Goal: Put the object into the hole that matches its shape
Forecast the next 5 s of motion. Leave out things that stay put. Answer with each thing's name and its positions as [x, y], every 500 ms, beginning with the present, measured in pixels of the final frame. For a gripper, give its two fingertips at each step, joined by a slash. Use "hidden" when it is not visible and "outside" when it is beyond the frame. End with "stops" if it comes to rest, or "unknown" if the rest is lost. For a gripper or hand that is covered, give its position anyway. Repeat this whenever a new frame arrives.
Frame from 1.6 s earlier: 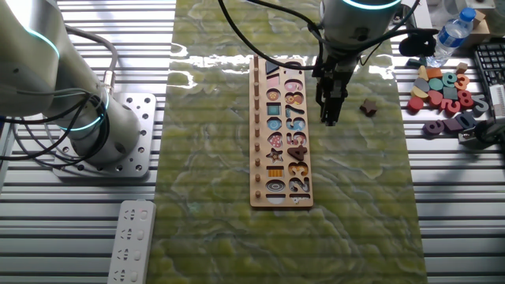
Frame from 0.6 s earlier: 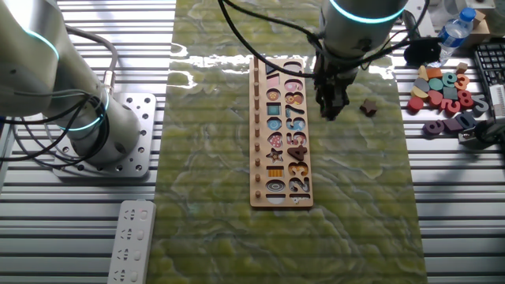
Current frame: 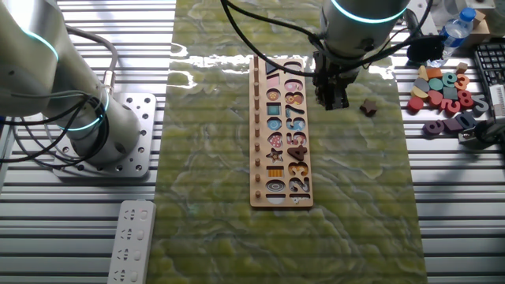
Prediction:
gripper: [320, 98]/[322, 105] [321, 101]/[321, 101] [352, 102]/[352, 102] [374, 95]/[374, 95] [373, 99]/[373, 99] [370, 99]/[370, 99] [372, 99]/[372, 99] [370, 94]/[373, 104] [371, 94]/[374, 108] [369, 98]/[372, 112] [368, 95]/[372, 116]

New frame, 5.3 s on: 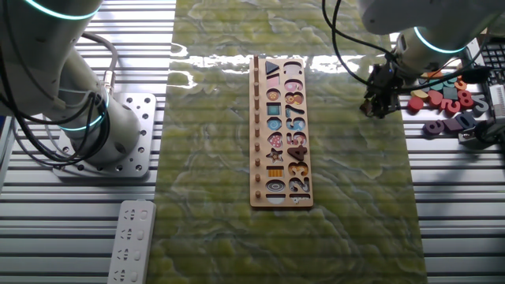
brown star block: [368, 108] [368, 108] [370, 108] [371, 109] [357, 116] [334, 127] [311, 140] [297, 145] [287, 148] [285, 151] [284, 153]
gripper: [367, 100]/[370, 114] [367, 100]/[370, 114] [367, 100]/[370, 113] [371, 102]/[374, 115] [357, 105]/[361, 118] [335, 119]/[339, 133] [309, 133]/[313, 147] [298, 135]/[301, 150] [286, 137]/[289, 151] [284, 141]/[287, 156] [283, 144]/[286, 158]

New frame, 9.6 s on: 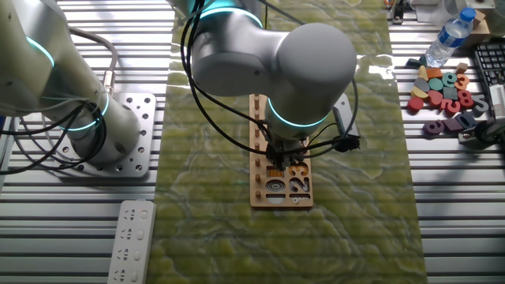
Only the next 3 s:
gripper: [273, 148]/[276, 162] [274, 149]/[276, 163] [273, 149]/[276, 163] [275, 144]/[280, 167] [299, 134]/[303, 155] [323, 111]/[323, 112] [333, 91]/[333, 91]

